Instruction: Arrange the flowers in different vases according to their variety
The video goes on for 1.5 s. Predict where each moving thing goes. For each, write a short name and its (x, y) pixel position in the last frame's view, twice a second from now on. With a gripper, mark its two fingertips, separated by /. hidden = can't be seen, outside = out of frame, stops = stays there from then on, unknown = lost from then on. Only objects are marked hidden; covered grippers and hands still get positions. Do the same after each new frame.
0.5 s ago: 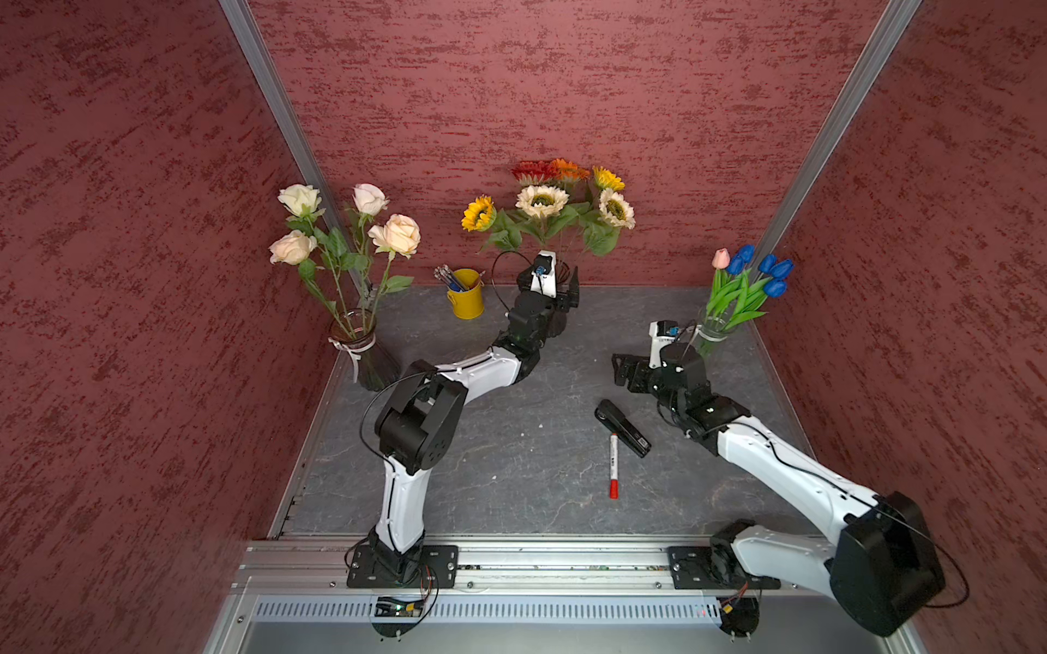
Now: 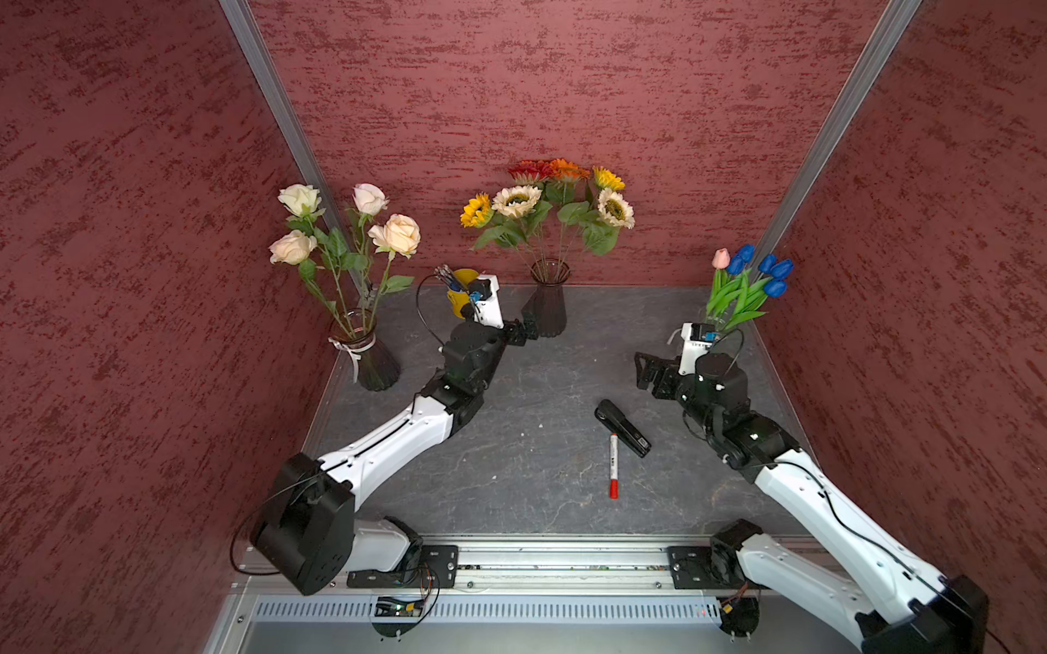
robot's left gripper: (493, 292)/(535, 295) (420, 376)/(461, 370) (390, 379)/(430, 369) (403, 370)/(441, 364)
robot's right gripper: (637, 355)/(677, 360) (650, 383)/(692, 386) (656, 376)/(701, 377) (664, 378)/(707, 381)

